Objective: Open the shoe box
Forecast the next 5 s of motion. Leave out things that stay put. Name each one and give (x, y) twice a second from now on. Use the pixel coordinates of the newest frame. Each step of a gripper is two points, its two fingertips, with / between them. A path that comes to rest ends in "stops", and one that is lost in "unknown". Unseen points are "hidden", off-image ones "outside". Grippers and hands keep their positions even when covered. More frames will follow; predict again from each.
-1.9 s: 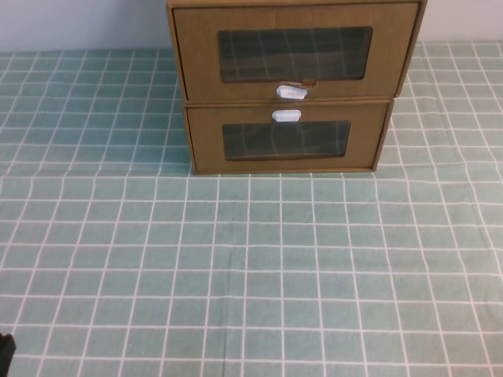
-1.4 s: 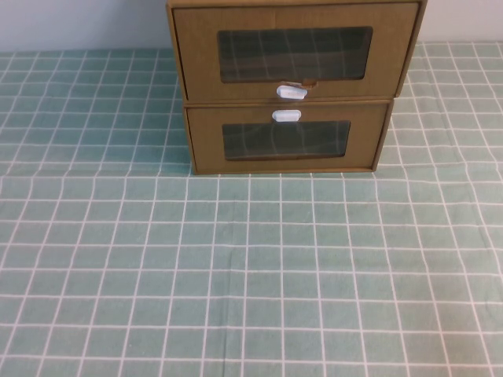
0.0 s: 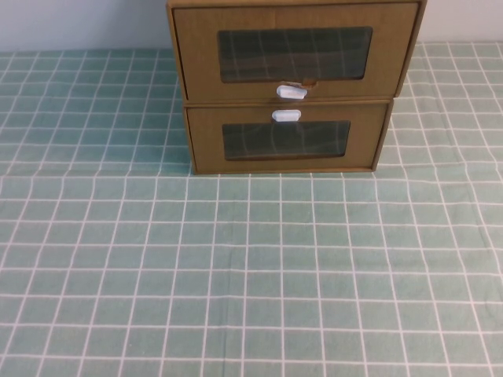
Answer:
brown cardboard shoe box drawer: (295, 53) (295, 53) (295, 53) (295, 54) (297, 56) (298, 59) (299, 65) (299, 65) (297, 64) (303, 84) (309, 104)
right gripper: outside outside outside (454, 156)/(448, 202) (393, 81)/(386, 131) (320, 105)/(317, 135) (303, 99)/(300, 123) (296, 93)/(294, 112) (292, 93)/(291, 104) (298, 138)/(297, 149) (304, 183)/(303, 194)

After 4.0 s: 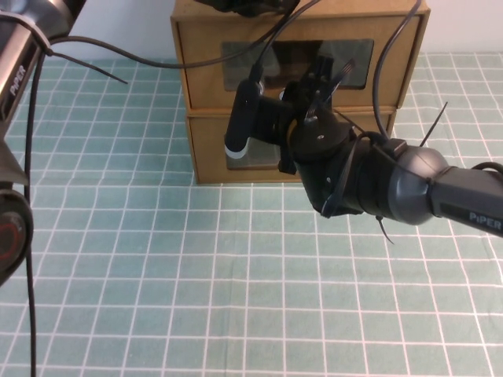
brown cardboard shoe box drawer: (297, 64) (303, 84) (309, 104) (315, 121) (309, 123) stops
left gripper: (296, 2)/(294, 9) (297, 2)/(295, 9) (297, 2)/(295, 8) (297, 2)/(296, 8) (292, 0)/(290, 4) outside outside (74, 265)/(81, 280) (65, 238)/(74, 252) (0, 225)/(2, 234) (0, 326)/(4, 329)
right gripper: (292, 93)/(291, 104) (298, 138)/(297, 149) (304, 183)/(303, 194) (308, 217)/(307, 228) (300, 203)/(295, 245) (381, 114)/(436, 232) outside outside outside outside outside

